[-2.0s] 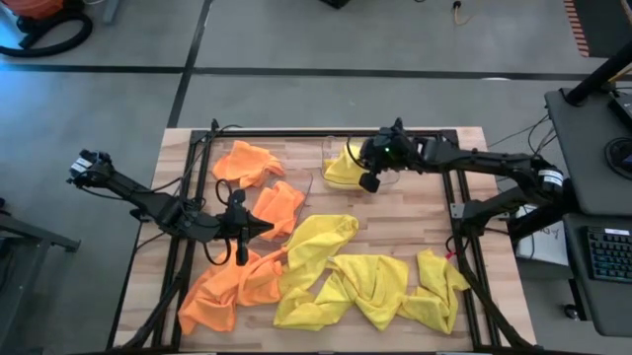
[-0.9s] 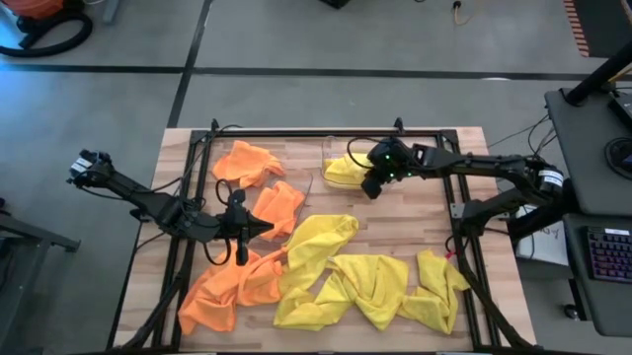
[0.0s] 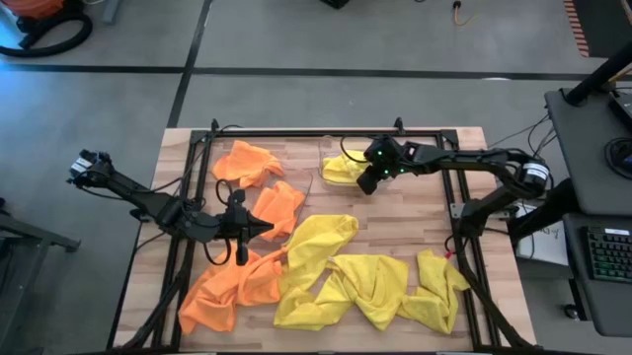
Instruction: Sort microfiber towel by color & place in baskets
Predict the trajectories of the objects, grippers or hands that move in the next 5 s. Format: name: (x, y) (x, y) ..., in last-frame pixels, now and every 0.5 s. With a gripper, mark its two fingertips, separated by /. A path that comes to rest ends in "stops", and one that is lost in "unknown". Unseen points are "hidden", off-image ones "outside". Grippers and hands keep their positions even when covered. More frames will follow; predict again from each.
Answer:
robot's left gripper: (274, 227)/(274, 227) (274, 227)/(274, 227) (274, 227)/(274, 227) (274, 227)/(274, 227) (274, 227)/(274, 227) (274, 227)/(274, 227) (274, 228)/(274, 228) (274, 244)/(274, 244) (280, 265)/(280, 265) (295, 272)/(295, 272) (320, 252)/(321, 264)
robot's right gripper: (363, 172)/(363, 172) (363, 172)/(365, 170) (363, 174)/(370, 167) (365, 165)/(372, 159) (360, 166)/(360, 166) (358, 164)/(358, 163) (360, 167)/(360, 166) (357, 209)/(357, 209) (373, 246)/(373, 246) (378, 260)/(378, 259) (386, 271)/(386, 271)

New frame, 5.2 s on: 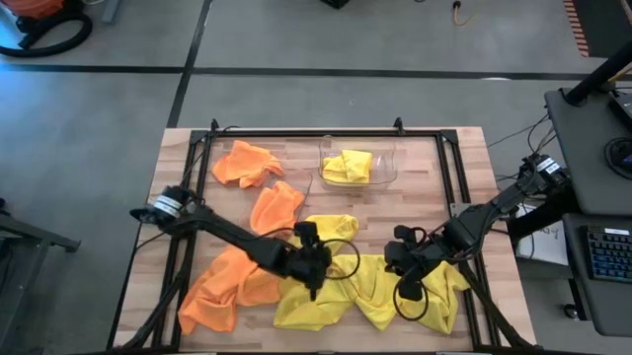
yellow microfiber towel: (314, 248) (314, 248) (314, 248) (317, 239) (322, 226) (328, 205) (336, 173) (344, 151) stops
robot's left gripper: (325, 242)/(327, 256) (324, 236)/(326, 249) (323, 240)/(323, 245) (327, 235)/(327, 235) (328, 212)/(328, 212) (326, 178)/(326, 178) (335, 137)/(335, 137) (351, 112)/(351, 112) (351, 107)/(351, 107) (354, 121)/(354, 121) (356, 117)/(356, 117)
robot's right gripper: (386, 271)/(386, 271) (384, 269)/(384, 268) (384, 268)/(384, 268) (383, 266)/(383, 266) (377, 249)/(377, 248) (377, 248)/(377, 247) (380, 241)/(380, 241) (380, 235)/(380, 235) stops

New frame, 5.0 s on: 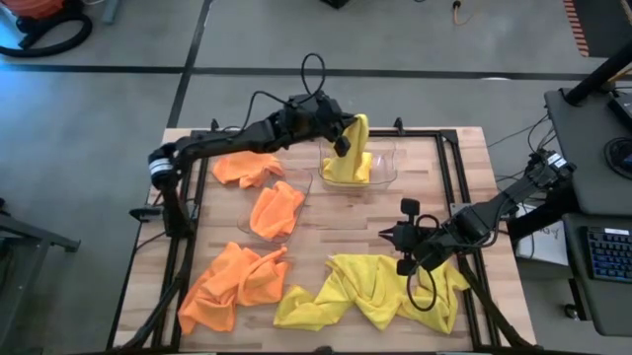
yellow microfiber towel: (348, 152) (350, 155) (349, 160) stops
robot's left gripper: (356, 117)/(356, 117) (359, 121)/(359, 121) (350, 134)/(350, 134) (338, 151)/(338, 151) (355, 153)/(355, 153) (367, 153)/(367, 153) (359, 162)/(359, 162) (341, 167)/(341, 167) (333, 164)/(333, 164) (332, 162)/(334, 166) (326, 158)/(332, 170)
robot's right gripper: (380, 234)/(380, 234) (380, 234)/(380, 234) (380, 235)/(380, 234) (379, 234)/(379, 234) (377, 213)/(377, 213) stops

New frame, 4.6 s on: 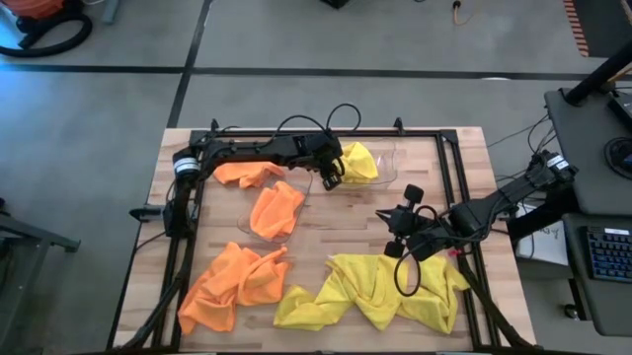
robot's left gripper: (331, 161)/(334, 167) (326, 157)/(332, 169) (323, 157)/(328, 170) (329, 155)/(333, 169) (318, 166)/(323, 182) (296, 180)/(301, 195) (287, 184)/(291, 198) stops
robot's right gripper: (377, 212)/(377, 212) (377, 213)/(377, 213) (376, 213)/(376, 213) (374, 206)/(374, 205) (361, 194)/(361, 194) (348, 173)/(348, 172) (343, 170)/(343, 170) (344, 167)/(344, 167) (344, 169)/(344, 169) (345, 174)/(346, 174) (344, 169)/(344, 169)

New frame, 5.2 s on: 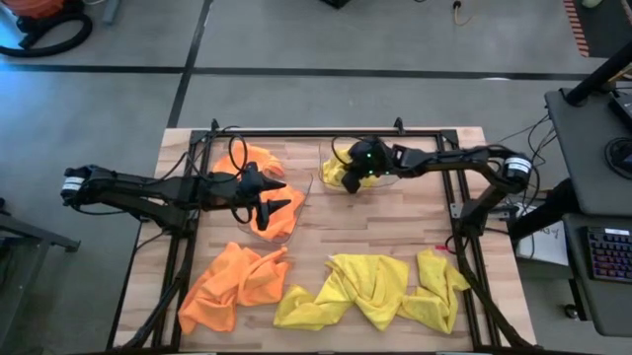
orange microfiber towel: (262, 279) (262, 279) (262, 279) (262, 279) (262, 279) (262, 279) (262, 279) (263, 278) (272, 279) (276, 271) (279, 243)
robot's left gripper: (286, 186)/(291, 200) (286, 188)/(290, 202) (286, 214)/(288, 230) (290, 252)/(290, 269) (265, 273)/(266, 291) (265, 276)/(267, 293) (260, 266)/(263, 281) (265, 277)/(265, 278) (274, 287)/(274, 287) (267, 270)/(267, 270) (265, 238)/(265, 238)
robot's right gripper: (344, 166)/(344, 166) (349, 160)/(349, 160) (350, 181)/(350, 181) (354, 223)/(354, 223) (358, 235)/(358, 235) stops

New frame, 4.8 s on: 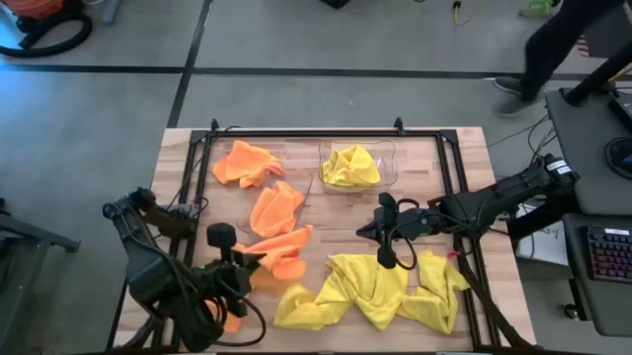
orange microfiber towel: (278, 259) (282, 218) (275, 190) (275, 189) (275, 187) (277, 190) (281, 200) (282, 206) stops
robot's left gripper: (266, 255)/(266, 255) (265, 212)/(265, 212) (267, 177)/(267, 177) (264, 163)/(264, 163) (267, 168)/(267, 168) (272, 178)/(272, 178) (279, 201)/(279, 201) (279, 216)/(279, 216) (280, 216)/(280, 216) (278, 193)/(278, 193) (279, 179)/(279, 179)

